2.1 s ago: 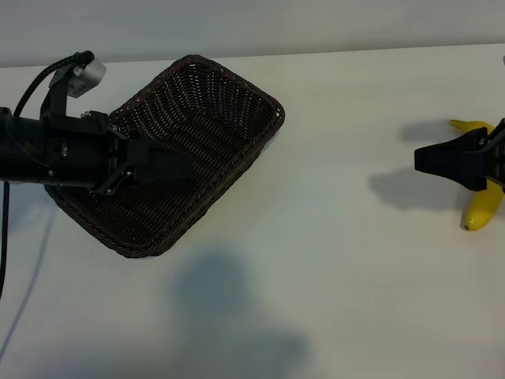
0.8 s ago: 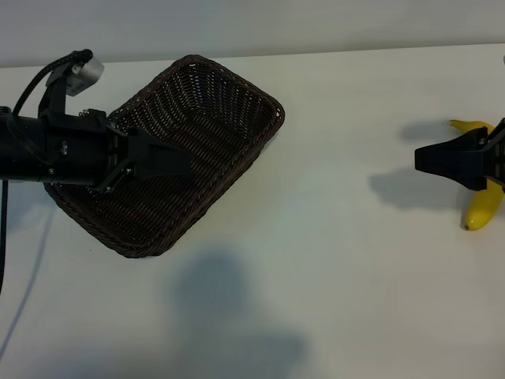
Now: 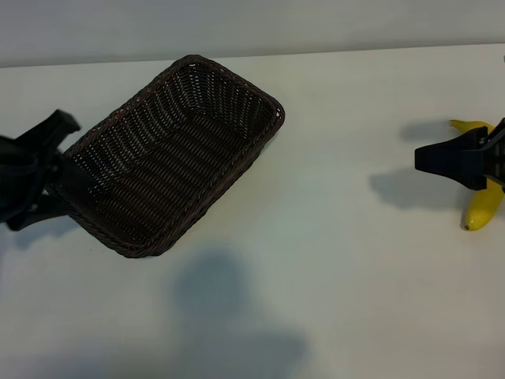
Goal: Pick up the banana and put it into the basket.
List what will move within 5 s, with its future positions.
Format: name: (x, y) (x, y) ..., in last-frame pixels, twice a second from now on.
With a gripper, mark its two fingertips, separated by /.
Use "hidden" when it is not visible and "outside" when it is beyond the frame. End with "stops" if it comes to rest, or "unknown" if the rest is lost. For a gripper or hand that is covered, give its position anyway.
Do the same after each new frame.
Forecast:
dark brown wicker basket: (166, 157) (166, 157) (166, 157) (166, 157) (168, 156) (179, 158) (202, 153) (229, 143) (264, 152) (274, 167) (281, 174)
robot's left gripper: (67, 203)/(91, 176) (53, 241)/(80, 216) (70, 238)/(94, 214) (87, 236)/(109, 212) (96, 224)/(103, 216) (103, 222)/(110, 214) (109, 181)/(117, 175) (116, 158)/(125, 155) (163, 157)/(171, 155) (175, 160)/(184, 158) (188, 174)/(197, 173)

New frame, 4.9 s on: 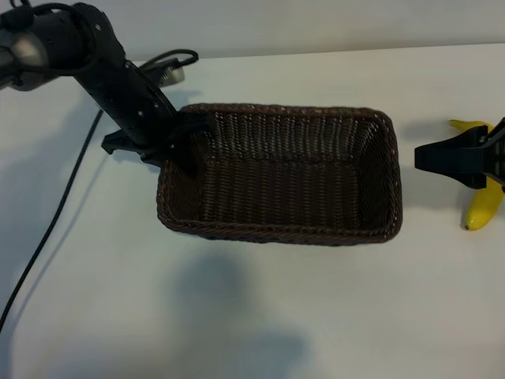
robot's left gripper: (187, 172)/(195, 170) (188, 175)/(196, 173) (177, 176)/(207, 171) (130, 150)/(165, 151) (14, 110)/(58, 117) outside/(22, 116) outside outside outside outside outside
robot's right gripper: (421, 159)/(445, 156) (421, 159)/(445, 157) (421, 159)/(445, 157) (421, 159)/(445, 157) (421, 159)/(445, 157) (420, 160)/(444, 157) (420, 160)/(444, 158) (420, 160)/(444, 158) (420, 160)/(444, 158) (425, 162)/(450, 162) (482, 137)/outside

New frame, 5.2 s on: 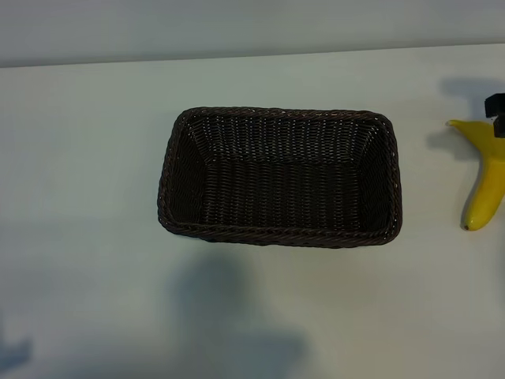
yellow banana: (487, 171) (487, 171) (480, 171) (420, 144) (360, 117) (302, 146) (294, 175) (294, 183) stops
robot's right gripper: (500, 129)/outside (486, 151)/outside (479, 177)/outside outside (369, 106)/(391, 89) (292, 151)/(303, 127) (292, 169)/(303, 143) (315, 117)/(342, 83) (447, 88)/(484, 76) (497, 124)/outside outside

